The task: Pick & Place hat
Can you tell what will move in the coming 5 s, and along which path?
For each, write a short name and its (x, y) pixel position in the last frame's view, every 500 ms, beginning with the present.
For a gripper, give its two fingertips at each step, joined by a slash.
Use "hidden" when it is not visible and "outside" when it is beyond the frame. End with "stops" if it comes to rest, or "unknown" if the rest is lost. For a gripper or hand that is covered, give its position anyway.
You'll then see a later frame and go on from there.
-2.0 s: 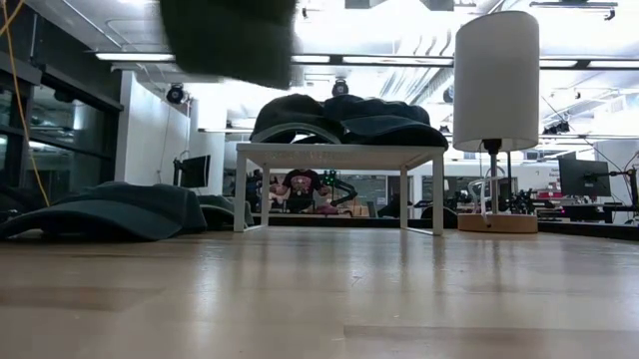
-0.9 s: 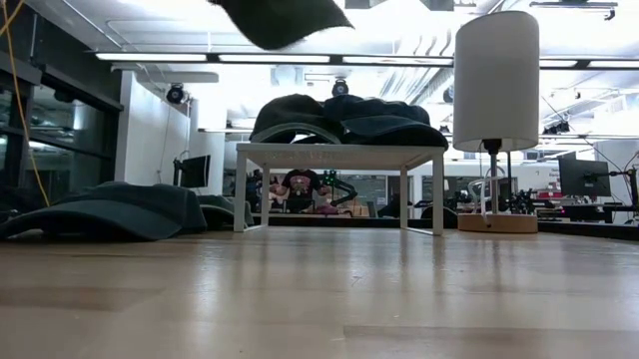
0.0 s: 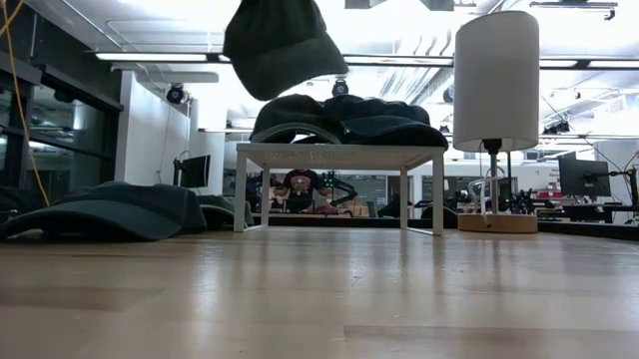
olive green cap: (283, 42) (289, 45) (294, 50) (295, 63) (297, 76) (299, 86) (303, 91) (302, 100) stops
robot's left gripper: outside outside outside (290, 3)/(290, 2) (296, 29)/(296, 28) (303, 50)/(302, 50) (306, 59)/(305, 58) (307, 85)/(307, 83) (305, 83)/(306, 78) (288, 57)/(291, 48) (237, 27)/(243, 12)

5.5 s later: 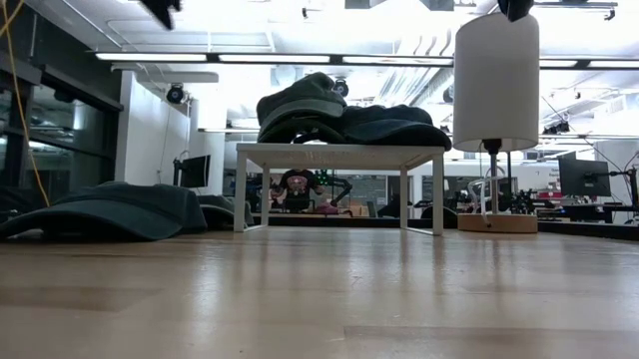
dark teal cap: (112, 211) (112, 211) (112, 211) (112, 211) (112, 212) (110, 213) (114, 170) (220, 105) (319, 45) (371, 18) (363, 8)
robot's left gripper: (172, 29)/(180, 12) (107, 98)/(126, 81) (88, 159)/(87, 145) (81, 193)/(68, 206) (85, 209)/(70, 233) (69, 224)/(68, 226) (96, 111)/(96, 111) outside outside outside outside

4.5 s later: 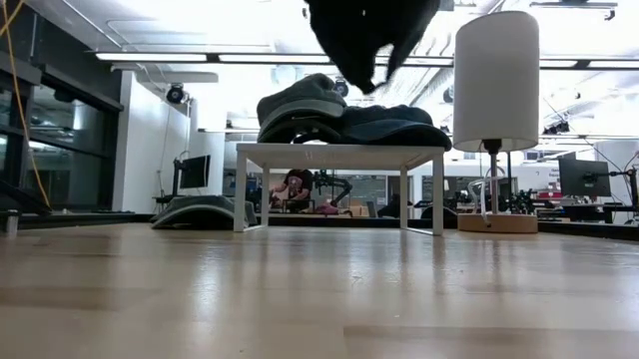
dark teal cap: (371, 18) (363, 8) (365, 9) (366, 10) (367, 10) (367, 10) (391, 15) (412, 11) (433, 8) (446, 8) (427, 22)
robot's right gripper: outside outside outside outside/(405, 9) outside outside outside outside outside outside outside

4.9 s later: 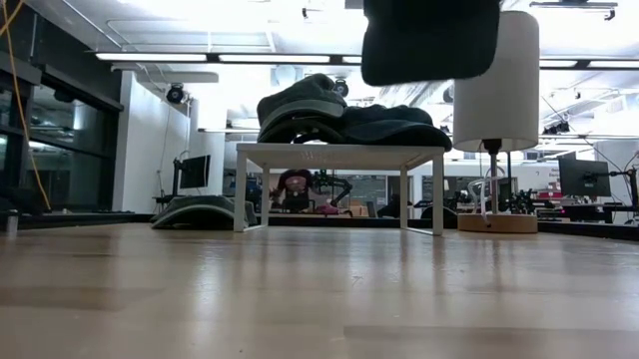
dark teal cap: (431, 22) (411, 20) (407, 18) (410, 9) (408, 8) (396, 8) (363, 20) (373, 15) (372, 7) (360, 10) (357, 9)

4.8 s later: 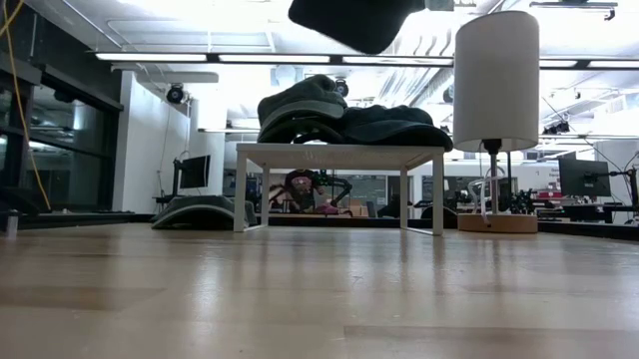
dark teal cap: (357, 9) (356, 8) (355, 7) (385, 5) (405, 9) (397, 27) (387, 56) (384, 79) (382, 89) stops
robot's right gripper: outside outside outside outside outside outside (392, 33)/(392, 33) (384, 59)/(384, 59) (381, 69)/(381, 69) (377, 70)/(377, 70) (368, 62)/(373, 68)

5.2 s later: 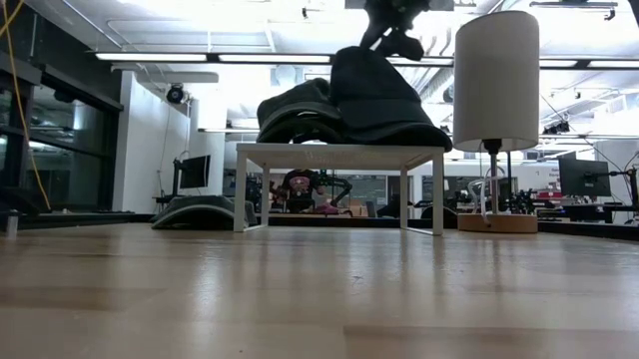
robot's left gripper: outside outside outside outside outside outside (215, 48)/(219, 49) (192, 114)/(204, 113) (173, 165)/(192, 161) (180, 196)/(197, 192) (176, 204)/(193, 202)
robot's right gripper: (359, 54)/(366, 64) (355, 50)/(362, 61) (355, 48)/(362, 60) (359, 48)/(368, 64) (360, 50)/(370, 65) (363, 0)/(371, 17) outside outside outside outside outside

